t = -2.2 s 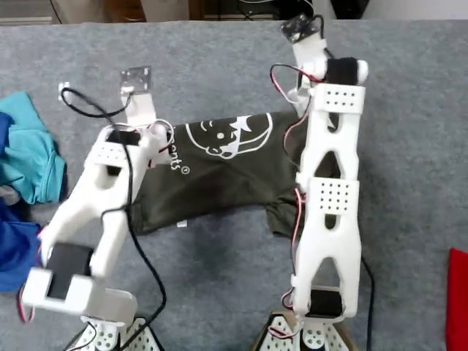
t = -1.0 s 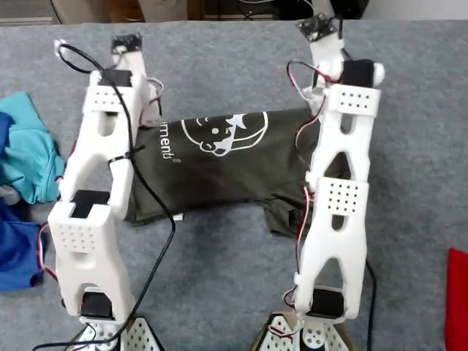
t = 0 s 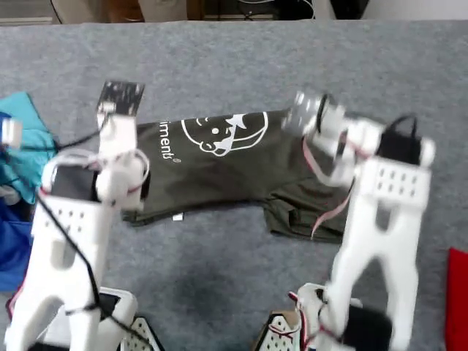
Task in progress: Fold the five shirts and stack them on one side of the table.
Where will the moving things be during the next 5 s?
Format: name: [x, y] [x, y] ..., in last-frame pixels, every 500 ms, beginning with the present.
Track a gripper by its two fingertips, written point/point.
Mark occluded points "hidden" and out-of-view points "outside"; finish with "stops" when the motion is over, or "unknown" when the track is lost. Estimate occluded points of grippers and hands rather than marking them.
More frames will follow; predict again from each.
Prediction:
left gripper: [127, 197]/[144, 197] [101, 207]/[118, 206] [101, 206]/[118, 205] [100, 207]/[118, 205] [98, 209]/[116, 207] stops
right gripper: [336, 190]/[341, 178] [320, 237]/[322, 224] [316, 245]/[318, 231] [315, 245]/[316, 230] [319, 232]/[320, 213] [320, 229]/[319, 199] [317, 239]/[316, 206] [316, 238]/[314, 205] [318, 236]/[316, 205] [316, 231]/[314, 204] [314, 223]/[313, 205]

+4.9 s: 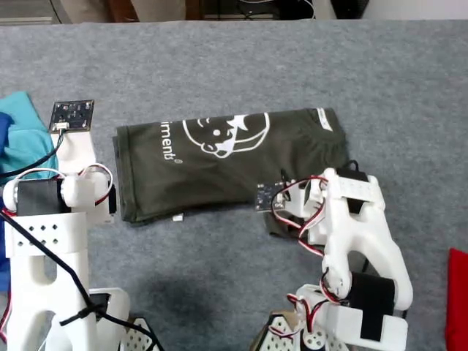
dark green printed T-shirt: [240, 169] [241, 170] [241, 170] [241, 170] [241, 170] [241, 170] [241, 170] [241, 172] [241, 175] stops
left gripper: [98, 212]/[116, 211] [98, 212]/[116, 211] [98, 212]/[116, 211] [98, 212]/[116, 211] [98, 212]/[116, 211] [99, 212]/[117, 211] [106, 213]/[124, 212] [110, 213]/[128, 213] stops
right gripper: [314, 226]/[313, 204] [313, 214]/[312, 207] [317, 184]/[317, 178] [317, 158]/[317, 152] [318, 141]/[317, 131] [318, 164]/[315, 140] [312, 212]/[309, 183] [309, 235]/[306, 205] [311, 220]/[309, 195] [313, 205]/[312, 186] [314, 234]/[313, 208]

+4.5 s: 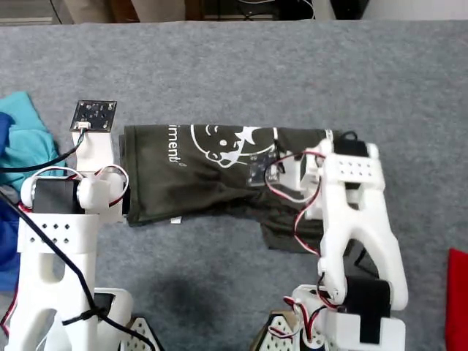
right gripper: [313, 205]/[312, 186] [314, 234]/[313, 208] [315, 251]/[314, 221] [315, 246]/[313, 223] [318, 226]/[317, 214] [324, 191]/[324, 184] [328, 157]/[327, 150] [326, 150]/[325, 139] [321, 185]/[320, 167] [317, 221]/[316, 194] [314, 228]/[313, 202]

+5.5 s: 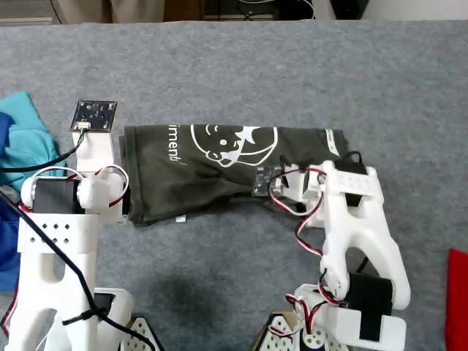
left gripper: [110, 213]/[128, 213] [110, 213]/[128, 213] [110, 213]/[128, 213] [110, 213]/[128, 213] [135, 214]/[152, 215] [156, 213]/[172, 216] [156, 207]/[172, 211] [148, 207]/[161, 210] [143, 204]/[156, 208] [148, 157]/[165, 159] [136, 157]/[150, 158]
right gripper: [314, 214]/[314, 195] [317, 189]/[317, 182] [322, 167]/[322, 160] [324, 156]/[323, 143] [323, 159]/[329, 148] [320, 160]/[331, 150] [310, 151]/[320, 143] [306, 149]/[314, 144] [307, 147]/[313, 143] [314, 137]/[323, 130] [319, 150]/[326, 145]

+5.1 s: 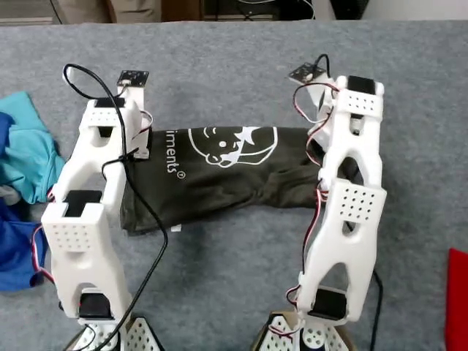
dark green printed T-shirt: [231, 173] [231, 171] [231, 171] [231, 171] [231, 171] [231, 171] [231, 171] [231, 171] [230, 171] [226, 171] [214, 167]
left gripper: [133, 156]/[147, 157] [133, 144]/[145, 145] [116, 145]/[131, 144] [95, 163]/[109, 161] [99, 173]/[114, 170] [104, 179]/[129, 172] [110, 181]/[145, 171] [110, 182]/[143, 175] [113, 181]/[137, 175] [120, 181]/[128, 179] [108, 149]/[113, 148]
right gripper: [320, 153]/[327, 148] [321, 145]/[328, 141] [327, 132]/[336, 126] [341, 141]/[353, 134] [347, 162]/[360, 156] [347, 176]/[361, 170] [344, 188]/[359, 181] [344, 189]/[359, 182] [344, 188]/[360, 181] [344, 188]/[360, 181] [351, 178]/[366, 173]

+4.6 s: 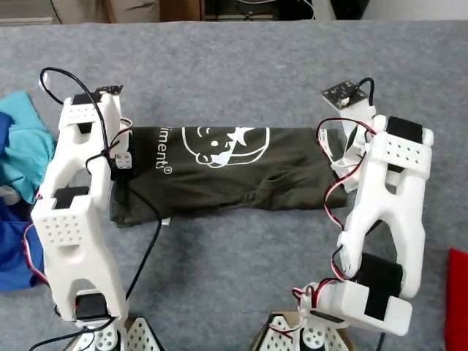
dark green printed T-shirt: [225, 171] [218, 167] [241, 166] [261, 167] [268, 168] [275, 168] stops
left gripper: [121, 181]/[127, 180] [121, 149]/[126, 149] [185, 148]/[190, 150] [227, 146]/[232, 149] [254, 153]/[259, 156] [279, 158]/[283, 161] [290, 155]/[297, 162] [278, 151]/[297, 168] [255, 150]/[269, 161] [231, 149]/[240, 153] [223, 146]/[230, 148]
right gripper: [344, 188]/[360, 181] [356, 176]/[372, 171] [381, 163]/[399, 164] [415, 159]/[433, 165] [416, 159]/[433, 165] [416, 159]/[434, 165] [416, 159]/[434, 165] [408, 158]/[425, 162] [369, 152]/[384, 151] [330, 147]/[343, 140] [307, 147]/[318, 139]

